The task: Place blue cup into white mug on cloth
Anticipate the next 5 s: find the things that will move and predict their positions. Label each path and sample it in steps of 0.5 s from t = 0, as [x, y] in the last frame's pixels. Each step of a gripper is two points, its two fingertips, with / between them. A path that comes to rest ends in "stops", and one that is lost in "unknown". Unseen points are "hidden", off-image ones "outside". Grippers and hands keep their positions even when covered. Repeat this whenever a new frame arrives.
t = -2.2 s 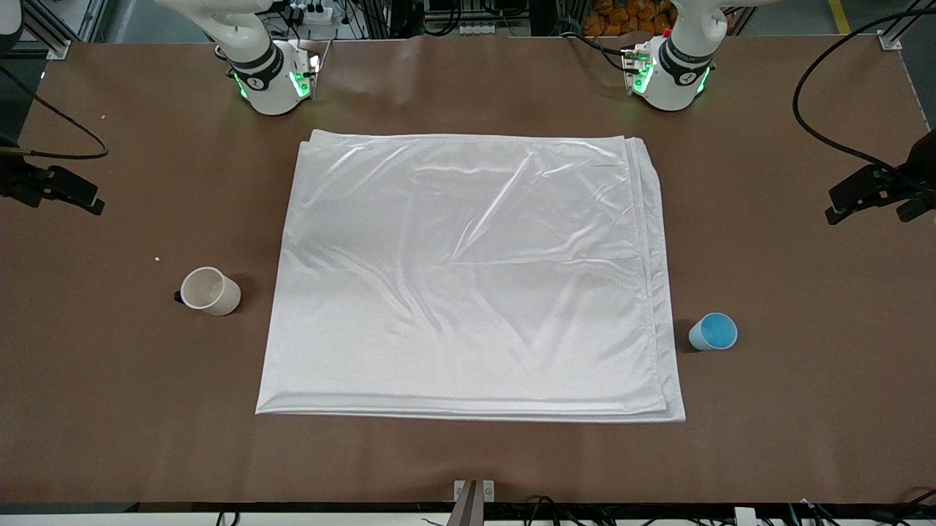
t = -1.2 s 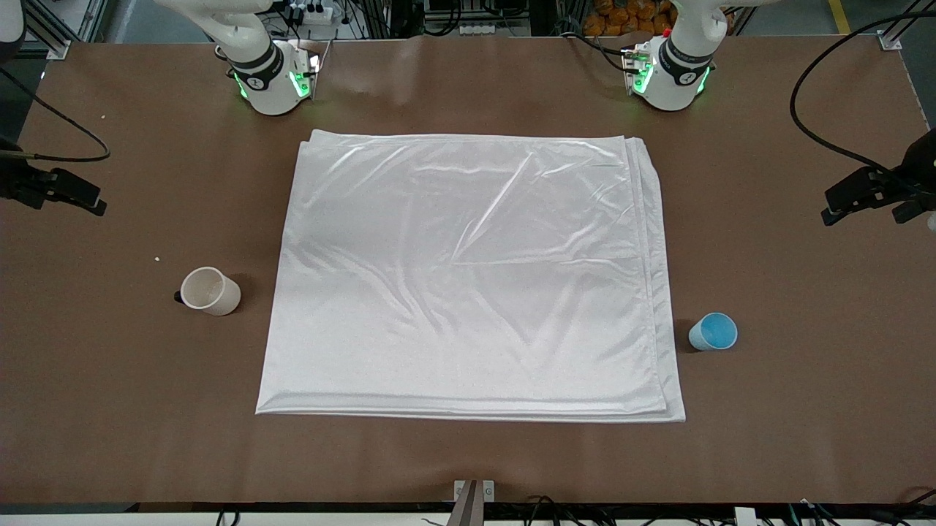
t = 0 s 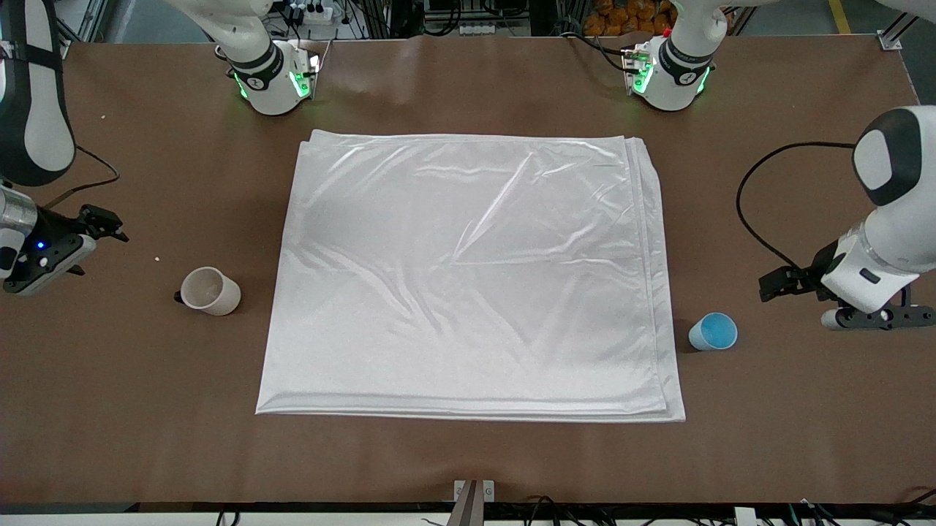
blue cup: [712, 332] [712, 332] [712, 332] [712, 332] [712, 332] [712, 333] [706, 339] [693, 334] [681, 324] stops
left gripper: [83, 273]/[123, 238] [117, 292]/[145, 252] [143, 307]/[161, 266] [162, 313]/[172, 275] [176, 314]/[180, 281] [184, 311]/[186, 285] [184, 309]/[185, 288] [184, 304]/[184, 293] stops
right gripper: [763, 301]/[760, 281] [747, 330]/[744, 313] [736, 337]/[732, 321] [720, 337]/[716, 322] [709, 338]/[706, 323] [712, 339]/[710, 327] [709, 341]/[707, 329] [698, 335]/[695, 323] [688, 324]/[685, 312] stops

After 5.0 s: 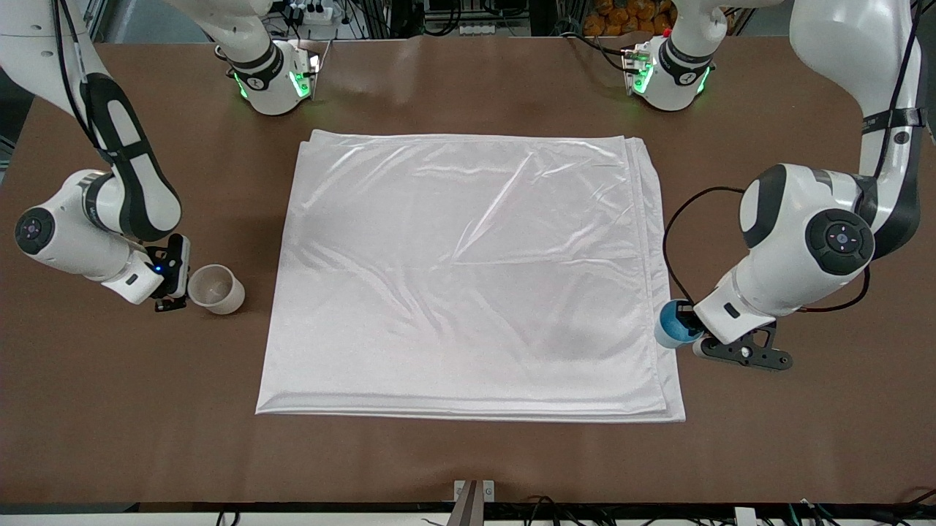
white mug: [215, 289] [256, 281] [330, 272] [401, 259] [435, 253] [443, 254] stops
blue cup: [677, 324] [681, 319] [670, 314] [679, 316] [687, 317] [684, 317] [655, 310] [613, 296] [546, 266] [486, 237] [454, 233]
left gripper: [186, 298]/[186, 291] [228, 289]/[228, 282] [304, 281]/[304, 273] [376, 267]/[377, 260] [411, 260]/[413, 253] [421, 262]/[423, 254] [425, 264]/[428, 253] [413, 278]/[422, 249] [352, 272]/[364, 237] [240, 259]/[258, 217] [132, 252]/[165, 202]
right gripper: [684, 321]/[682, 310] [687, 316]/[684, 304] [676, 310]/[673, 298] [684, 312]/[682, 300] [691, 314]/[688, 303] [689, 314]/[686, 303] [659, 307]/[656, 296] [618, 293]/[614, 283] [552, 264]/[548, 254] [493, 238]/[489, 228] [462, 237]/[457, 226]

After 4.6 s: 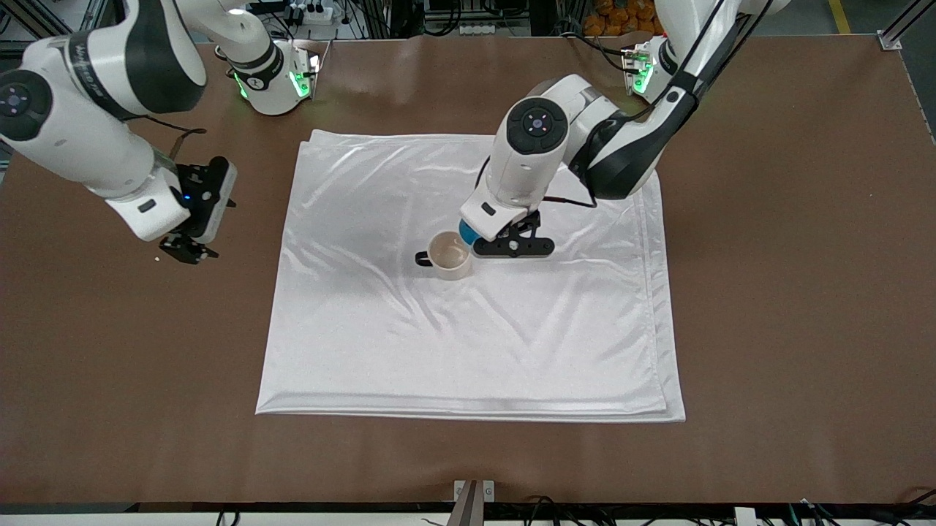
blue cup: [475, 232] [449, 234] [446, 241] [448, 248] stops
left gripper: [212, 257]/[233, 212] [110, 251]/[146, 200] [64, 245]/[120, 203] [90, 223]/[116, 193] [118, 215]/[119, 188] [100, 219]/[100, 195] [94, 222]/[92, 199] [104, 224]/[103, 200] [110, 220]/[108, 197] [112, 217]/[111, 193] [115, 216]/[115, 192]
right gripper: [483, 234]/[478, 224] [456, 237]/[451, 227] [450, 245]/[446, 235] [450, 252]/[445, 242] [445, 258]/[440, 245] [454, 269]/[449, 252] [506, 290]/[496, 273] [580, 304]/[567, 284] [648, 301]/[636, 278] [707, 287]/[698, 263] [762, 276]/[757, 251]

